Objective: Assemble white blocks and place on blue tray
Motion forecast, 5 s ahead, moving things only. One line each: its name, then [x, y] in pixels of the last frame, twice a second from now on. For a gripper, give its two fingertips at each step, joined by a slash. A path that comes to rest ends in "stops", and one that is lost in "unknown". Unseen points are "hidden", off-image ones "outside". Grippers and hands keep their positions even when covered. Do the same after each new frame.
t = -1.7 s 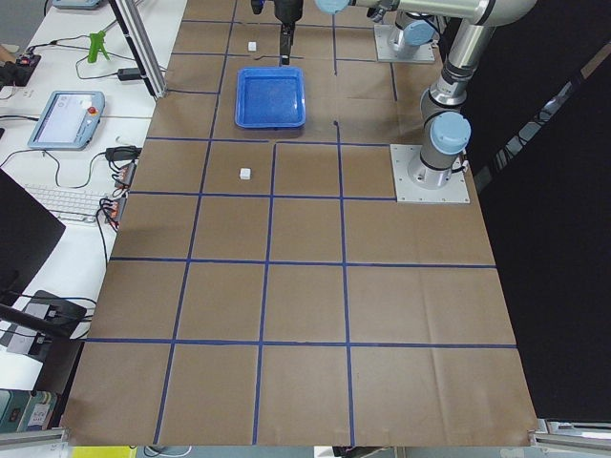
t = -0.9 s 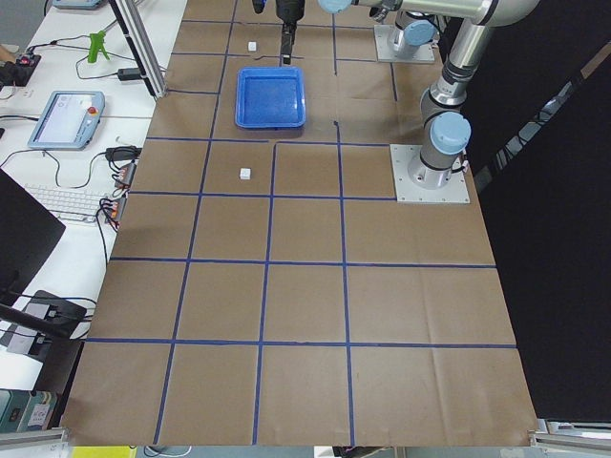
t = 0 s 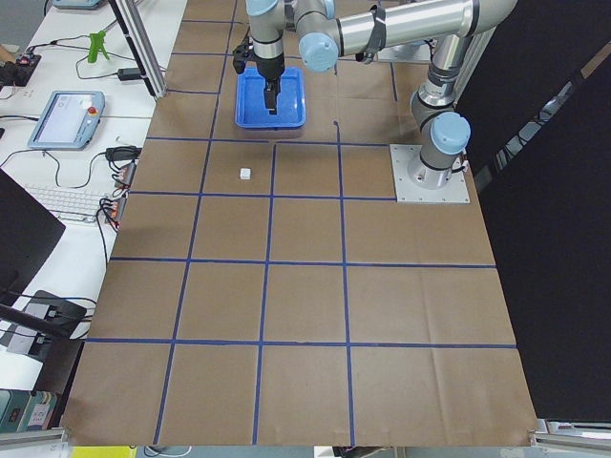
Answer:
white block: [245, 174] [245, 174] [245, 174] [245, 174] [245, 165] [245, 155] [256, 127] [267, 100] [271, 100] stops
robot's left gripper: [268, 124]/[272, 104] [249, 156]/[254, 136] [244, 174]/[249, 155] [243, 178]/[248, 160] [244, 174]/[247, 166] [243, 163]/[246, 156] [249, 122]/[255, 118] [263, 100]/[272, 100] [270, 99]/[278, 99] [272, 101]/[280, 101] [265, 96]/[284, 97]
robot's right gripper: outside outside outside outside outside [260, 9]/[240, 9] [264, 28]/[244, 29] [267, 40]/[247, 41] [267, 43]/[248, 44] [263, 44]/[245, 44] [260, 47]/[246, 47]

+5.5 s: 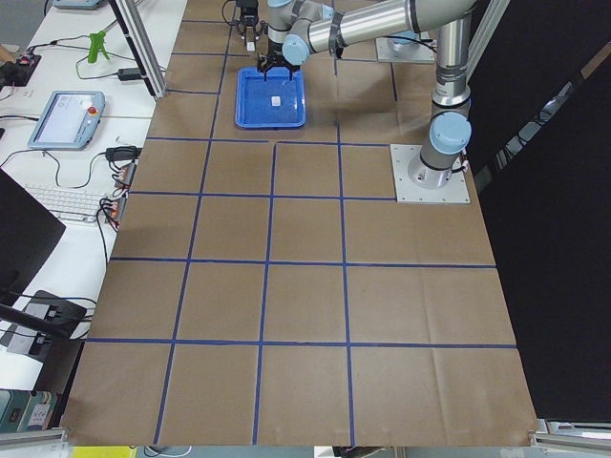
white block: [251, 46] [247, 39] [249, 40] [255, 45] [261, 50] [265, 66] [270, 83] [273, 93] stops
robot's left gripper: [267, 79]/[290, 79] [283, 59]/[307, 54] [288, 63]/[306, 51] [293, 67]/[299, 50] [295, 63]/[297, 44] [299, 61]/[301, 43] stops
robot's right gripper: [257, 47]/[246, 46] [252, 40]/[244, 39] [254, 20]/[246, 19] [264, 29]/[256, 29] [268, 54]/[260, 53] [274, 80]/[266, 79] [276, 90]/[268, 89] [278, 93]/[270, 92] stops

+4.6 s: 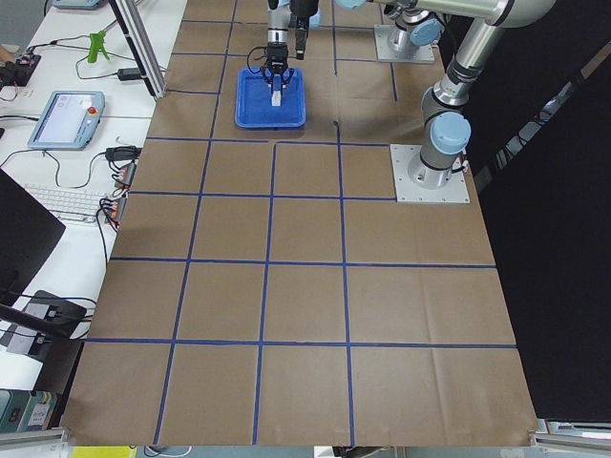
robot's right gripper: [281, 95]/[273, 95] [282, 96]/[274, 95] [282, 96]/[274, 95] [282, 96]/[274, 96] [282, 97]/[273, 97] [281, 97]/[273, 97] [281, 98]/[273, 97] [284, 97]/[269, 96] [279, 90]/[259, 87] [272, 72]/[252, 67] [268, 43]/[250, 35]

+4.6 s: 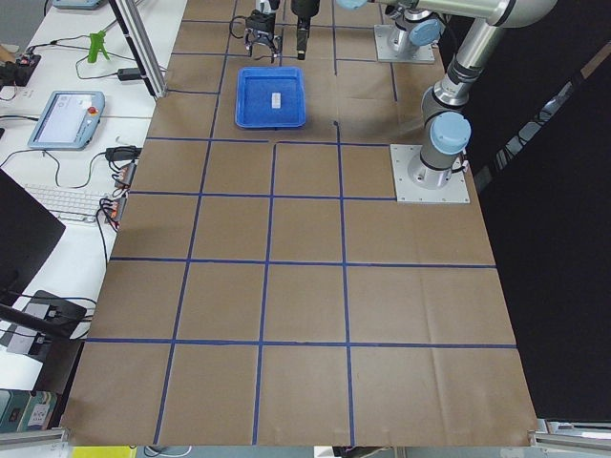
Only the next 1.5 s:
robot's right gripper: [272, 65]/[252, 59] [268, 34]/[251, 25] [274, 5]/outside outside

